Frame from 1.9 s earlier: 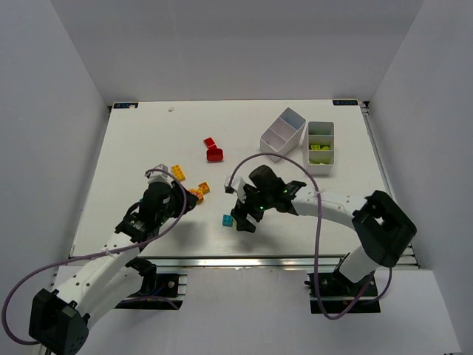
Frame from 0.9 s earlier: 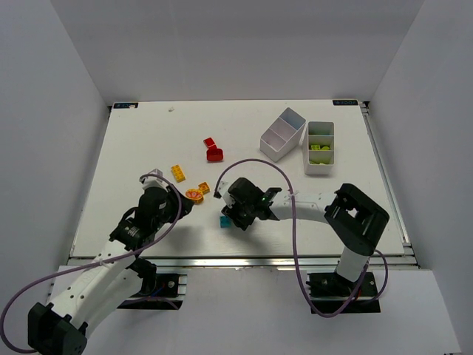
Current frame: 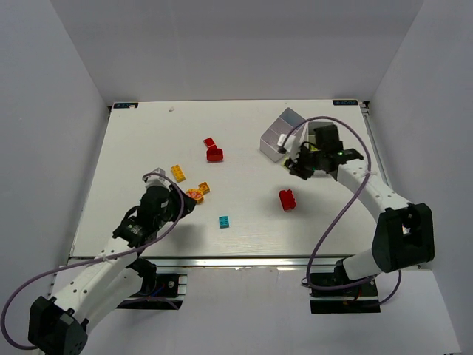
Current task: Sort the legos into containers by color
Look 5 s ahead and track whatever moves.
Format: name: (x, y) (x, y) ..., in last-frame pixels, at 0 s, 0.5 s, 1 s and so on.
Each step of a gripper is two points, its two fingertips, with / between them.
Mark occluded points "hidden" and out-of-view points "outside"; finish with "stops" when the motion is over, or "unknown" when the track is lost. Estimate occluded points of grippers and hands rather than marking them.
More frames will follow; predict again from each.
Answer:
lime green brick: (289, 163) (314, 158) (316, 159) (316, 160) hidden hidden (319, 160) stops
round orange patterned brick: (194, 196) (194, 196) (194, 196) (194, 196) (194, 196) (194, 196) (194, 196) (194, 196) (195, 196) (203, 180) hidden
robot's left gripper: (187, 205)/(195, 200) (191, 204)/(200, 201) (191, 204)/(200, 201) (191, 204)/(200, 200) (189, 194)/(197, 191) (177, 190)/(197, 182) (179, 195)/(200, 194) (180, 190)/(202, 194) (186, 194)/(204, 198) (193, 182)/(210, 184) (252, 123)/(266, 127)
robot's right gripper: (290, 172)/(293, 164) (324, 161)/(326, 152) (323, 158)/(325, 149) (322, 162)/(325, 148) (310, 152)/(319, 133) (277, 178)/(283, 161) (274, 172)/(282, 156) (276, 170)/(285, 155) (276, 167)/(286, 152) (281, 163)/(291, 149) (322, 127)/(322, 127)

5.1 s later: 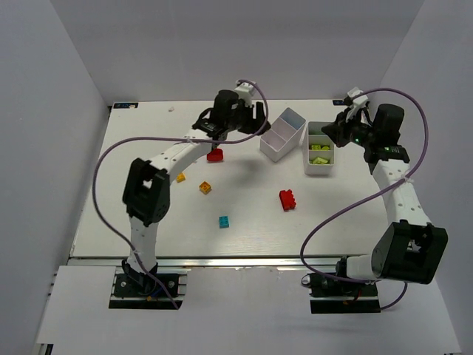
round orange patterned brick: hidden (289, 109) (290, 108) (284, 124) (285, 122) (286, 120) (287, 118) (287, 119) (286, 122) (284, 129) (282, 135)
robot's left gripper: (255, 121)/(269, 125) (282, 105)/(295, 111) (285, 104)/(297, 111) (278, 120)/(290, 128) (281, 111)/(293, 119) (282, 114)/(294, 122) (281, 113)/(294, 120) (281, 115)/(293, 122) (280, 116)/(293, 123) (279, 117)/(293, 124) (274, 125)/(277, 126)
robot's right gripper: (322, 128)/(322, 128) (326, 133)/(326, 133) (328, 135)/(329, 135) (327, 138)/(327, 138) (327, 138)/(327, 138) (327, 138)/(327, 138) (327, 138)/(328, 138) (327, 138)/(328, 138) (328, 138)/(329, 138) (328, 138)/(329, 138) (313, 158)/(325, 141)

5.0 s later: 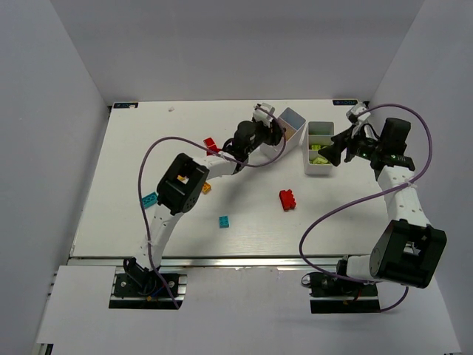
small square teal brick: (224, 222) (224, 222) (224, 222) (225, 221) (226, 220) hidden hidden hidden hidden (296, 126) (296, 126)
robot's left gripper: (276, 123)/(285, 128) (207, 113)/(221, 113) (154, 184)/(174, 173) (139, 202)/(159, 189) (138, 204)/(158, 190) (139, 205)/(158, 191) (145, 202)/(163, 189) (151, 194)/(170, 182) (152, 192)/(172, 180) (154, 193)/(174, 181) (148, 203)/(163, 184)
robot's right gripper: (318, 150)/(330, 139) (271, 192)/(270, 170) (224, 224)/(229, 207) (215, 227)/(228, 211) (221, 222)/(231, 211) (224, 220)/(232, 213) (257, 148)/(264, 141) (286, 111)/(296, 105) (291, 115)/(302, 110) (288, 117)/(303, 110) (278, 126)/(288, 114)

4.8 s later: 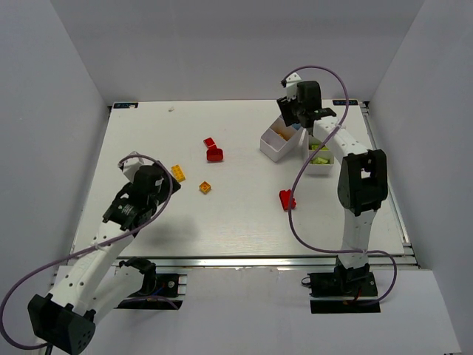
long teal brick: hidden (149, 200) (150, 198) (154, 188) (184, 174) (207, 169) (212, 167) (227, 153) (280, 123) (292, 120) (294, 123)
robot's left gripper: (154, 193)/(173, 180) (140, 216)/(149, 194) (148, 206)/(149, 185) (151, 197)/(151, 189) (187, 171)/(189, 162) (210, 169)/(212, 160) (211, 170)/(213, 161) (202, 178)/(208, 160) (184, 181)/(192, 164) (182, 185)/(190, 168) (178, 185)/(188, 169)
robot's right gripper: (287, 117)/(302, 110) (270, 139)/(276, 123) (269, 155)/(274, 139) (274, 152)/(279, 136) (233, 167)/(240, 160) (213, 169)/(225, 166) (212, 169)/(215, 168) (234, 155)/(238, 152) (292, 126)/(297, 122) (298, 123)/(302, 119) (293, 126)/(304, 116)

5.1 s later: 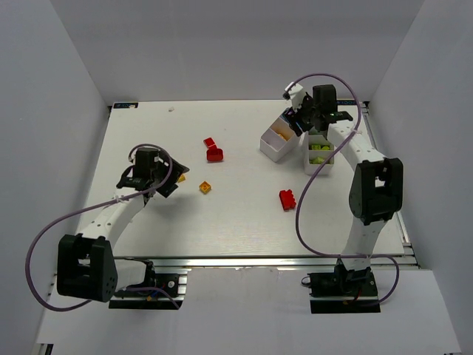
long yellow brick: (178, 173) (178, 173) (178, 174) (181, 176) (194, 172) (199, 169) (202, 170) (203, 169) (212, 159) (245, 141) (277, 130)
robot's left gripper: (177, 185)/(187, 169) (165, 173)/(180, 164) (169, 172)/(181, 168) (176, 173)/(183, 169) (193, 170)/(196, 163) (198, 168)/(201, 161) (200, 169)/(203, 161) (201, 168)/(203, 160) (202, 164)/(204, 157) (193, 173)/(200, 160) (186, 187)/(196, 176)
robot's right gripper: (291, 127)/(302, 115) (278, 155)/(283, 140) (277, 157)/(281, 142) (257, 167)/(262, 156) (219, 171)/(231, 167) (199, 173)/(210, 169) (201, 166)/(205, 165) (199, 167)/(206, 165) (201, 169)/(206, 168) (245, 149)/(250, 146) (281, 136)/(285, 131)

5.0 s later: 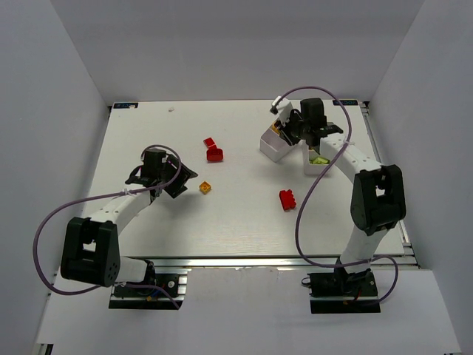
small square orange brick: (205, 188) (205, 188) (205, 188) (205, 188) (205, 188) hidden hidden (277, 129) (281, 132) (284, 134) (286, 135)
robot's left gripper: (187, 187)/(196, 175) (185, 190)/(195, 179) (183, 191)/(191, 183) (162, 187)/(172, 177) (157, 200)/(168, 190) (158, 201)/(168, 190) (163, 199)/(173, 189) (166, 196)/(176, 187) (166, 196)/(176, 186) (167, 196)/(177, 186) (177, 194)/(186, 184)
robot's right gripper: (281, 136)/(285, 131) (282, 135)/(289, 127) (270, 144)/(280, 127) (208, 196)/(215, 181) (197, 191)/(211, 177) (203, 187)/(208, 182) (250, 129)/(256, 123) (278, 126)/(284, 121) (279, 129)/(289, 122) (274, 153)/(282, 142) (296, 214)/(294, 192)

